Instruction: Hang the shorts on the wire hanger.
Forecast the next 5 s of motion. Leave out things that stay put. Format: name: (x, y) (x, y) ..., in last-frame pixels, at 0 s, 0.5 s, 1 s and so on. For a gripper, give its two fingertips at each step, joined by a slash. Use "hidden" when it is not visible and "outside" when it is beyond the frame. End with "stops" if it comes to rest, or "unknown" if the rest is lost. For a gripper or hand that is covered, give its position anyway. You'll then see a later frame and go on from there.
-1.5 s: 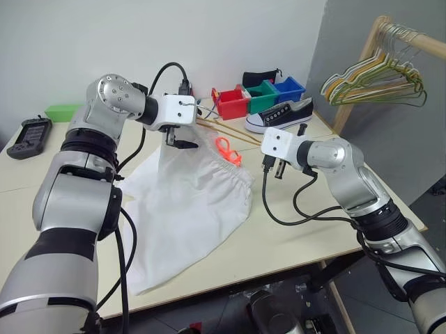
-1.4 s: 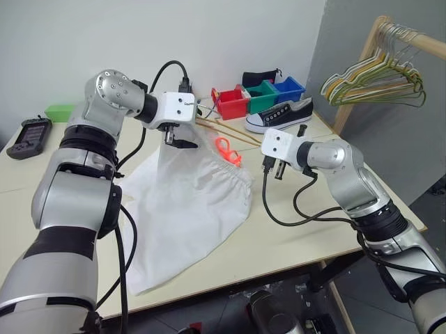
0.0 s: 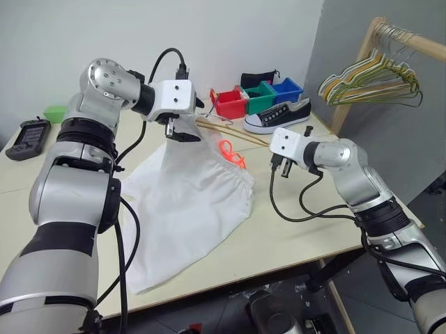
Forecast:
white shorts with orange drawstring: (179, 202) (179, 202) (178, 202) (178, 202) (178, 203) (176, 211) (177, 212) (185, 212) (190, 210) (200, 210) (205, 209)
yellow wire hanger: (214, 127) (213, 127) (212, 127) (211, 127) (209, 129) (203, 146) (185, 143) (181, 148) (181, 148) (184, 153) (186, 159)
left gripper: (201, 140)/(205, 106) (202, 136)/(203, 112) (202, 131)/(201, 119) (202, 128)/(199, 124) (201, 132)/(199, 128) (194, 155)/(193, 151) (180, 165)/(178, 162) (173, 170)/(171, 168) (172, 171)/(171, 168) (172, 174)/(171, 171) (172, 177)/(170, 173)
right gripper: (271, 148)/(273, 143) (269, 147)/(271, 142) (268, 146)/(270, 141) (266, 145)/(268, 141) (261, 155)/(268, 136) (278, 172)/(286, 141) (233, 194)/(247, 181) (231, 190)/(233, 187) (240, 180)/(242, 177) (249, 173)/(251, 170) (252, 164)/(254, 161)

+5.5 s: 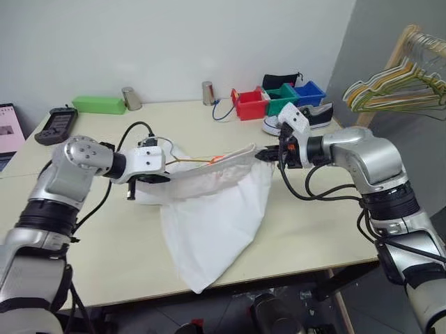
white shorts with orange drawstring: (211, 208) (223, 203) (233, 200) (235, 198) (236, 198) (236, 196) (237, 195) (261, 181) (325, 184) (384, 176) (403, 181)
yellow wire hanger: (188, 165) (204, 163) (218, 161) (223, 161) (224, 161) (226, 156) (234, 152) (287, 134) (376, 146) (443, 129) hidden
left gripper: (171, 180)/(169, 175) (190, 173)/(188, 169) (205, 167)/(203, 163) (208, 167)/(206, 163) (206, 167)/(205, 163) (208, 163)/(206, 147) (198, 161)/(190, 129) (220, 164)/(203, 136) (300, 185)/(280, 155) (330, 177)/(308, 145) (326, 175)/(304, 144)
right gripper: (254, 156)/(256, 153) (252, 162)/(255, 149) (255, 178)/(260, 152) (259, 178)/(263, 157) (264, 169)/(266, 164) (267, 166)/(268, 161) (275, 166)/(276, 161) (301, 180)/(303, 177) (356, 204)/(358, 200) (396, 190)/(399, 186) (414, 176)/(417, 172)

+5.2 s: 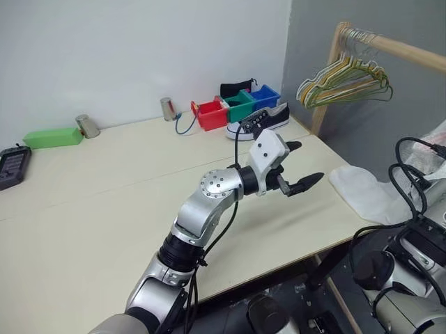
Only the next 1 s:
left gripper: (324, 174)/(302, 144) (323, 175)/(301, 145) (269, 175)/(244, 159)
right gripper: (421, 170)/(424, 166) (411, 154)/(433, 148) (339, 151)/(373, 146)

